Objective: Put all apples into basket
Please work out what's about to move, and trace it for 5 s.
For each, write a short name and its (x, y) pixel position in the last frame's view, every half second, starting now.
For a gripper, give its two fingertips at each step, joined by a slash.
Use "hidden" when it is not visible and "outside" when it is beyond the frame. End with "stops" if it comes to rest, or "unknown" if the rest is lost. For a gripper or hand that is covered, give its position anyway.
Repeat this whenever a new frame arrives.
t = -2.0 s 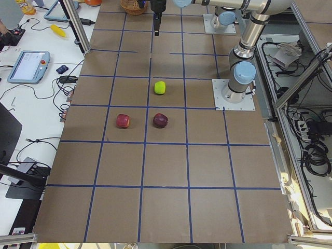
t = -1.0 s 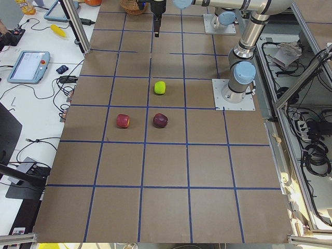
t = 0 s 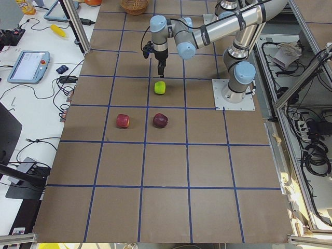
green apple: (160, 88) (159, 87) (157, 83) (154, 79) (152, 73) (152, 64) (151, 54) (151, 48) stops
robot's left gripper: (162, 78)/(164, 67) (163, 89)/(165, 79) (160, 92)/(162, 82) (158, 91)/(160, 82) (153, 73)/(152, 65) (153, 53)/(149, 45) (154, 51)/(149, 44) (152, 49)/(147, 40) (151, 58)/(148, 49) (151, 81)/(154, 71) (155, 112)/(161, 101)
robot's right gripper: outside outside outside outside outside outside outside outside (150, 13)/(157, 7) (147, 33)/(155, 28) (145, 42)/(154, 38)

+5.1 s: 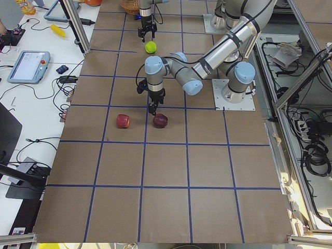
green apple: (151, 48) (149, 43) (148, 38) (146, 34) hidden hidden hidden hidden hidden hidden hidden
dark purple-red apple: (160, 120) (160, 117) (160, 113) (159, 107) (156, 86) (152, 64) (150, 47) (150, 49) (150, 49) hidden hidden
robot's left gripper: (155, 114)/(161, 104) (157, 123)/(164, 113) (157, 124)/(163, 116) (156, 111)/(159, 102) (152, 79)/(153, 71) (153, 57)/(150, 49) (151, 53)/(148, 45) (151, 52)/(147, 43) (145, 60)/(143, 50) (132, 86)/(136, 76) (119, 112)/(127, 101)
robot's right gripper: (145, 43)/(154, 39) (147, 50)/(155, 45) (148, 52)/(155, 48) (142, 35)/(148, 32) (138, 9)/(142, 5) outside outside outside outside (135, 5)/outside (139, 29)/(142, 23)

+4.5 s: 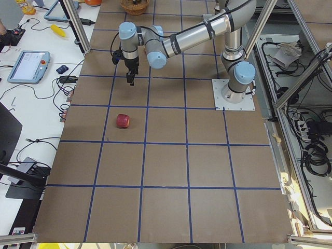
red apple: (123, 121) (123, 121) (123, 122) (125, 119) (129, 112) (134, 103) (142, 80) (149, 58) (152, 54) (154, 49) (155, 48)
robot's left gripper: (133, 84)/(137, 74) (120, 111)/(127, 100) (118, 124)/(126, 113) (120, 127)/(127, 116) (122, 126)/(128, 117) (135, 108)/(137, 98) (146, 82)/(146, 73) (151, 62)/(148, 54) (157, 51)/(154, 45) (156, 50)/(151, 43) (154, 44)/(150, 35)
robot's right gripper: (136, 4)/outside (139, 28)/(142, 23) (144, 45)/(144, 38) (148, 50)/(147, 43) (150, 52)/(149, 45) (153, 54)/(151, 46) (150, 50)/(148, 43) (141, 21)/(142, 15) outside outside outside

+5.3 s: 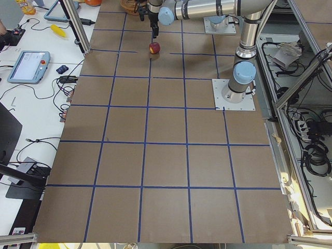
red apple: (155, 48) (155, 48) (155, 48) (155, 48) (155, 48) (154, 48) (154, 48) (154, 48) (148, 37) (142, 27) hidden
robot's left gripper: (155, 38)/(152, 28) (160, 36)/(161, 26) (160, 39)/(163, 30) stops
robot's right gripper: (137, 2)/outside (137, 1)/outside (137, 2)/outside (143, 24)/(142, 16) (149, 39)/(146, 31) (155, 46)/(151, 38) (159, 50)/(155, 42) (158, 51)/(154, 44) (155, 53)/(152, 46) (145, 40)/(143, 34) (131, 6)/(133, 1)

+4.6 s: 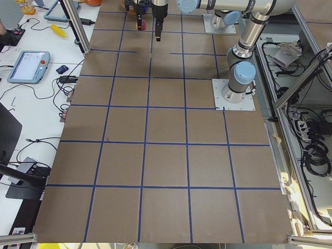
red apple: (141, 25) hidden hidden hidden (131, 3) stops
robot's right gripper: (140, 32)/(140, 26) (131, 2)/outside (132, 2)/outside (133, 5)/outside (133, 2)/outside outside outside outside outside outside outside

